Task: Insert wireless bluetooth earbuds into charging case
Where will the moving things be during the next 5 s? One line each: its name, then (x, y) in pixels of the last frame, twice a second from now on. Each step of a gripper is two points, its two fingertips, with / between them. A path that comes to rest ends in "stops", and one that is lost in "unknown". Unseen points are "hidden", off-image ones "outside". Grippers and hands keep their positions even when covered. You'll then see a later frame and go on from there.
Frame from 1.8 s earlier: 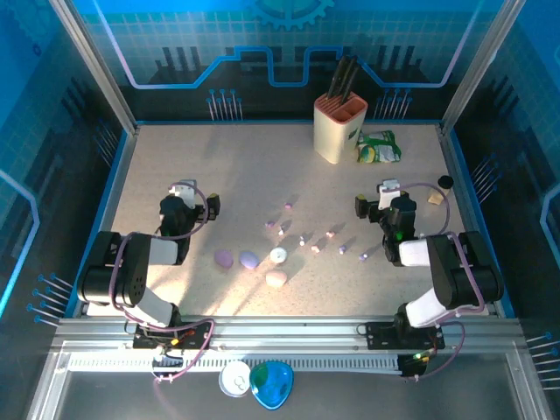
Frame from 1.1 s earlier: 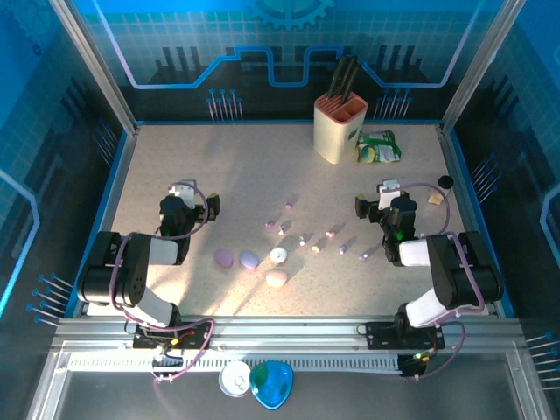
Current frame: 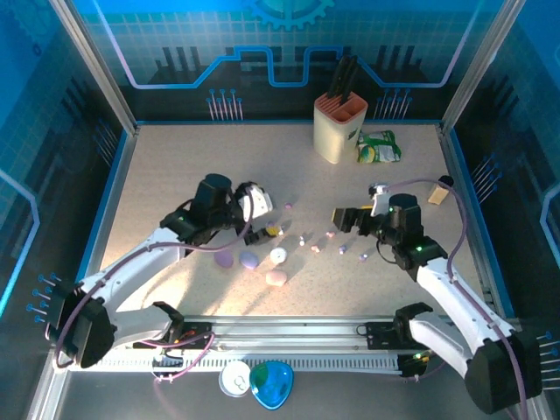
pink charging case: (277, 278) (277, 278) (277, 278) hidden hidden hidden (293, 262) (304, 245) (314, 234) stops
robot's left gripper: (263, 193)/(275, 226) (278, 251)/(274, 278) (280, 264)/(276, 285) (277, 272)/(275, 283) (285, 261)/(284, 272) (295, 257)/(294, 269) (295, 258)/(294, 270) (298, 239)/(300, 267) (306, 221)/(311, 252) (315, 223)/(317, 247) (319, 227)/(320, 245)
robot's right gripper: (339, 207)/(364, 209) (320, 257)/(342, 260) (321, 265)/(343, 270) (323, 266)/(346, 272) (317, 263)/(332, 270) (304, 260)/(312, 268) (297, 262)/(301, 265) (307, 248)/(308, 250) (322, 233)/(321, 235) stops

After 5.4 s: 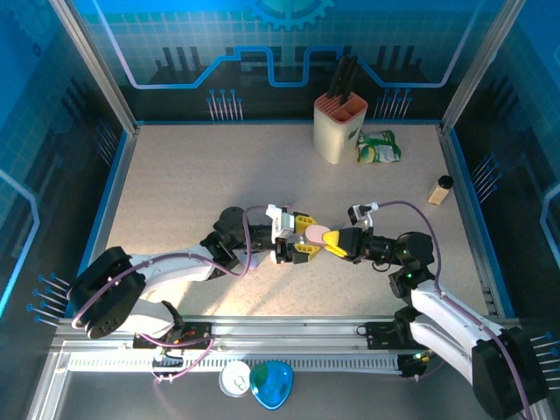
pink charging case: (318, 234) (318, 234) (318, 235) (318, 237) (316, 239) (313, 243) (312, 245) (312, 244) stops
robot's left gripper: (320, 226)/(321, 246) (320, 227)/(321, 246) (320, 228)/(321, 245) (320, 230)/(321, 245) (318, 234)/(318, 247) (314, 240)/(313, 253) stops
robot's right gripper: (325, 234)/(323, 235) (325, 234)/(324, 236) (325, 234)/(323, 236) (324, 235)/(323, 237) (331, 220)/(328, 225) (325, 243)/(337, 211) (318, 252)/(329, 218) (314, 252)/(324, 218) (317, 242)/(330, 212) (318, 230)/(331, 207) (315, 231)/(319, 221)

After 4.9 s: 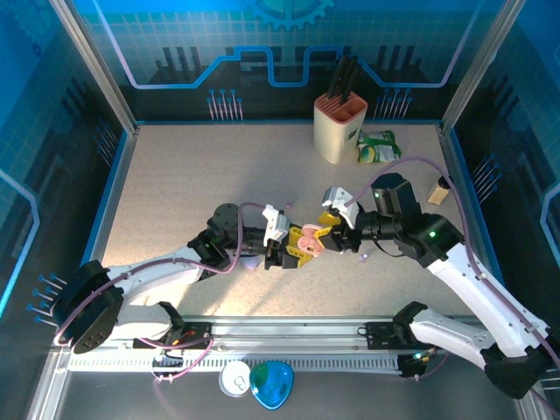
pink charging case: (311, 241) (312, 239) (310, 233) (293, 224) (285, 221) stops
robot's left gripper: (313, 241)/(312, 253) (313, 239)/(312, 251) (310, 231)/(311, 243) (294, 223)/(297, 234) (286, 221)/(289, 232) stops
robot's right gripper: (316, 230)/(321, 219) (317, 232)/(325, 214) (327, 223)/(335, 205) (333, 209)/(347, 205) (316, 240)/(329, 238) (304, 242)/(316, 240) (303, 245)/(314, 243) (304, 244)/(315, 243) (309, 249)/(318, 249) (313, 252)/(318, 252) (314, 253)/(317, 252)

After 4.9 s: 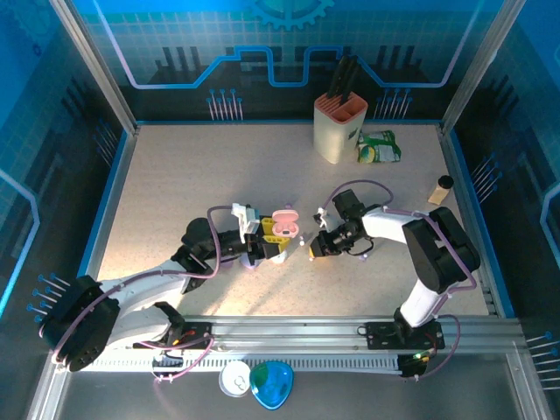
pink earbud: (312, 257) hidden hidden hidden hidden hidden hidden hidden (280, 223) stops
robot's left gripper: (287, 225)/(289, 235) (285, 226)/(288, 237) (286, 223)/(290, 233) (290, 218)/(295, 227) (291, 217)/(296, 226) (291, 217)/(296, 226) (291, 216)/(296, 225) (288, 217)/(293, 226) (284, 217)/(289, 227) stops
robot's right gripper: (313, 254)/(317, 253) (329, 240)/(333, 240) (346, 239)/(350, 239) (326, 222)/(331, 222) (293, 215)/(298, 214) (290, 216)/(295, 216) (285, 217)/(298, 215) (337, 221)/(352, 224) (332, 232)/(341, 237) (332, 230)/(339, 235) (330, 231)/(334, 236)

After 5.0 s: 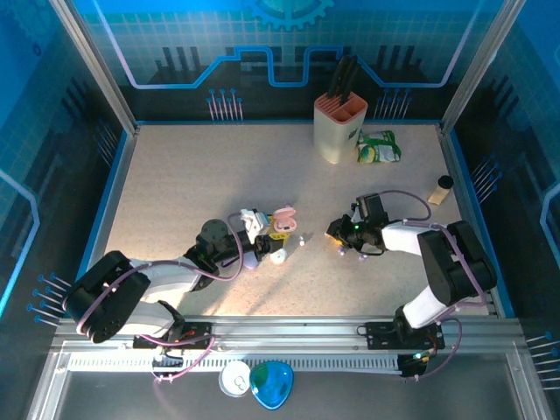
pink charging case: (284, 220) (284, 220) (285, 223) (289, 228) (290, 232) (290, 231) (290, 231) (289, 230) (287, 229) (289, 225) (289, 217)
pink earbud: hidden hidden (326, 222) (309, 221) (297, 227) hidden hidden (293, 236) (292, 235) hidden hidden
robot's left gripper: (284, 220)/(289, 230) (284, 220)/(289, 230) (284, 224)/(289, 233) (288, 228)/(292, 237) (288, 233)/(292, 242) (288, 232)/(292, 242) (288, 233)/(292, 242) (289, 231)/(292, 240) (288, 230)/(291, 240) (289, 221)/(293, 230) (290, 213)/(295, 223)
robot's right gripper: (330, 231)/(334, 236) (329, 229)/(332, 232) (333, 218)/(337, 219) (312, 219)/(317, 215) (300, 228)/(304, 223) (300, 233)/(304, 228) (299, 237)/(303, 232) (301, 229)/(311, 218) (293, 212)/(302, 207) (297, 209)/(312, 205) (293, 212)/(302, 218)

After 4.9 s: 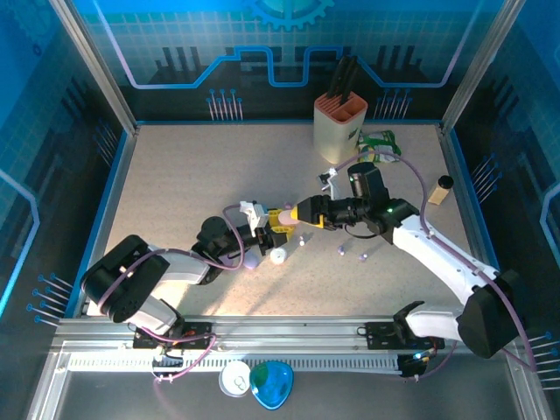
pink charging case: (289, 218) (289, 214) (308, 211) (321, 210) (320, 202) (320, 200) (320, 199) (320, 199) (320, 199) (320, 199) hidden
mauve purple charging case: (224, 258) (224, 258) (224, 258) (224, 258) (224, 258) (224, 258) (224, 258) (224, 258) (222, 262) (222, 258) (229, 240)
robot's left gripper: (290, 214)/(294, 224) (291, 211)/(295, 220) (288, 206)/(298, 228) (271, 205)/(288, 231) (244, 207)/(271, 222) (213, 220)/(243, 217) (202, 247)/(229, 232) (212, 267)/(229, 250) (213, 268)/(224, 255) (213, 261)/(220, 253) (224, 239)/(228, 229)
robot's right gripper: (293, 212)/(304, 217) (294, 212)/(298, 217) (306, 208)/(308, 211) (328, 210)/(332, 214) (322, 197)/(329, 203) (325, 187)/(340, 195) (314, 195)/(332, 199) (315, 202)/(333, 205) (315, 205)/(334, 208) (312, 208)/(331, 210) (270, 224)/(285, 222)

